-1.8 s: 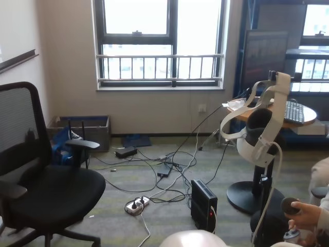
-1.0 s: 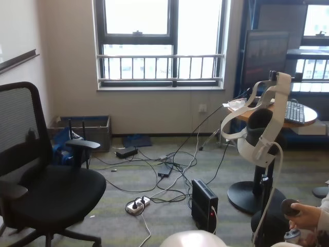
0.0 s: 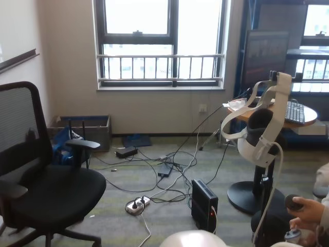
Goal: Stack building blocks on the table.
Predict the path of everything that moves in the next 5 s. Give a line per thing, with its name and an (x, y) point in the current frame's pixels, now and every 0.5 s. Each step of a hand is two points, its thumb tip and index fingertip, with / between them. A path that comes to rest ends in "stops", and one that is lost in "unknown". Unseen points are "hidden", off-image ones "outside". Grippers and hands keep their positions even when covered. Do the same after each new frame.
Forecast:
VR controller with dark top: (298, 207) (297, 207) (295, 208) (294, 208) (294, 209) (294, 209) (294, 209) (296, 207) (299, 206) (301, 204) (305, 205)
hand on the right: (293, 199)/(288, 211) (293, 201)/(286, 212) (292, 203)/(285, 213) (292, 204)/(284, 214) (290, 204)/(283, 214) (290, 204)/(283, 215) (290, 204)/(283, 215) (292, 201)/(286, 212) (294, 198)/(288, 210) (296, 196)/(291, 208) (300, 198)/(294, 210)

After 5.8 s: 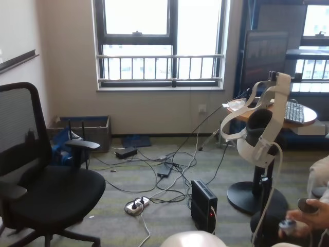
VR controller with dark top: (310, 209) (313, 211) (317, 202) (321, 194) (324, 190) (326, 186) (327, 181) stops
white VR controller with gray top: (291, 227) (279, 213) (277, 217) (277, 220) stops
hand on the left: (287, 218)/(281, 235) (273, 204)/(267, 218) (272, 209)/(266, 224) (271, 212)/(266, 227) (271, 213)/(266, 228) stops
hand on the right: (306, 202)/(300, 214) (308, 205)/(301, 217) (313, 195)/(306, 207) (318, 186)/(310, 198) (322, 182)/(314, 194) (326, 178)/(318, 190) (328, 175)/(321, 186) (328, 173)/(322, 185) outside outside outside

